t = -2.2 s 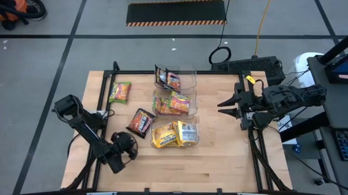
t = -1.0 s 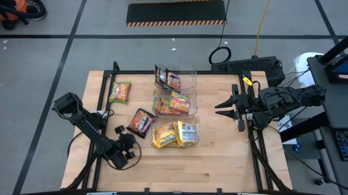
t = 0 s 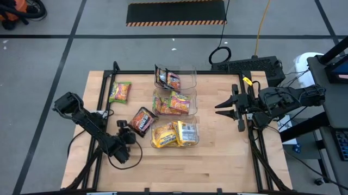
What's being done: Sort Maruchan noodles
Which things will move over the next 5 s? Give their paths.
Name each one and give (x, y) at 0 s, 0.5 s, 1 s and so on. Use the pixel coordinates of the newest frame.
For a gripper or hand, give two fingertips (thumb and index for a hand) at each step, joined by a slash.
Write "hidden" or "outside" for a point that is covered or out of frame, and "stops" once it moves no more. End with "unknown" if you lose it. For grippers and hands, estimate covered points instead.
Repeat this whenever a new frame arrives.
black and red noodle packet: (142, 122) (142, 121) (143, 121) (144, 120) (144, 119) (144, 118) (141, 118) (137, 118) (133, 119) (130, 119) (129, 112)
robot's left gripper: (132, 130)/(132, 132) (131, 129)/(131, 131) (131, 125)/(131, 128) (136, 128)/(136, 130) (135, 126)/(135, 128) (136, 125)/(136, 125) (134, 126)/(134, 127) (127, 124)/(127, 124) (125, 121)/(125, 121) (124, 117)/(124, 117) (123, 110)/(123, 110)

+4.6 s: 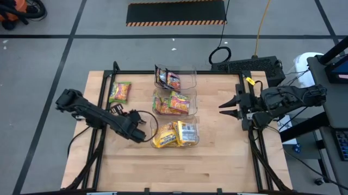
black and red noodle packet: (129, 119) (129, 111) (130, 102) (130, 93) (134, 83) (147, 78) (156, 78) (166, 78) (173, 78) (175, 79) (177, 79)
robot's left gripper: (124, 116)/(124, 116) (123, 108)/(123, 108) (122, 98)/(122, 98) (123, 86)/(123, 86) (125, 73)/(125, 73) (139, 65)/(139, 65) (153, 63)/(153, 63) (164, 63)/(164, 63) (173, 64)/(173, 64) (178, 67)/(178, 67) (179, 70)/(179, 70)

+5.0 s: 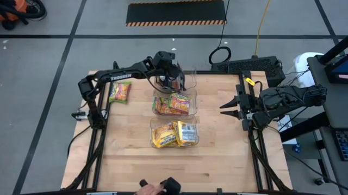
human hand: (164, 186)/(154, 185) (165, 181)/(155, 180) (164, 179)/(155, 178) (162, 181)/(152, 182) outside outside outside outside outside outside outside
robot's left gripper: (179, 70)/(179, 70) (181, 72)/(181, 72) (180, 67)/(180, 67) (177, 72)/(177, 72) (175, 67)/(175, 69) (164, 59)/(164, 61) (139, 77)/(140, 79) (121, 93)/(122, 95) (110, 98)/(110, 100) (108, 100)/(108, 102) (114, 111)/(114, 113)
robot's right gripper: (221, 113)/(220, 109) (220, 112)/(220, 107) (220, 112)/(220, 107) (221, 112)/(220, 108) (221, 112)/(220, 108) (218, 109)/(218, 105) (195, 111)/(195, 107) (169, 105)/(168, 101) (148, 95)/(148, 92) (143, 90)/(143, 87) (144, 91)/(144, 88)

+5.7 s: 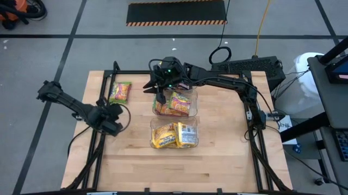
robot's left gripper: (116, 111)/(117, 113) (119, 108)/(121, 109) (124, 108)/(125, 109) (122, 110)/(123, 112) (127, 109)/(129, 110) (126, 107)/(128, 108) (125, 104)/(126, 105) (125, 106)/(127, 107) (126, 105)/(127, 107) (127, 108)/(128, 110) (126, 108)/(127, 110)
robot's right gripper: (144, 92)/(144, 88) (146, 94)/(146, 91) (159, 88)/(158, 83) (166, 91)/(166, 86) (167, 92)/(166, 87) (167, 91)/(166, 86) (168, 91)/(167, 86) (202, 77)/(202, 72) (234, 70)/(234, 65) (240, 70)/(239, 64) (239, 70)/(238, 65)

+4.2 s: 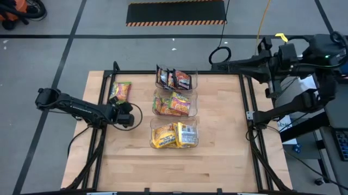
robot's left gripper: (127, 106)/(128, 108) (125, 108)/(126, 109) (125, 107)/(126, 108) (125, 107)/(126, 108) (125, 105)/(127, 106) (125, 103)/(126, 104) (124, 103)/(125, 104) (128, 107)/(128, 107) (132, 99)/(132, 99) (125, 89)/(125, 89) (125, 92)/(125, 92)
robot's right gripper: (239, 69)/(238, 64) (239, 71)/(238, 65) (239, 70)/(238, 65) (239, 70)/(238, 64) (239, 70)/(238, 64) (240, 70)/(239, 64) (243, 68)/(242, 62) (244, 67)/(244, 61) stops

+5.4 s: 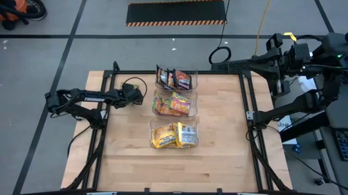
green and pink noodle packet: (128, 95) (130, 100) (128, 103) stops
robot's left gripper: (130, 97)/(130, 97) (135, 103)/(135, 103) (132, 95)/(132, 95) (126, 95)/(126, 95) (121, 105)/(122, 105) (117, 116)/(117, 116) (120, 122)/(121, 123) (123, 126)/(123, 129) (128, 121)/(130, 125) (127, 125)/(130, 127) (133, 134)/(135, 136)
robot's right gripper: (247, 67)/(246, 61) (247, 67)/(246, 61) (238, 69)/(238, 64) (187, 78)/(186, 73) (155, 74)/(155, 70) (146, 74)/(146, 71) (154, 71)/(154, 68) (156, 77)/(155, 74) (172, 74)/(172, 70) (180, 74)/(179, 70) (190, 70)/(189, 66)

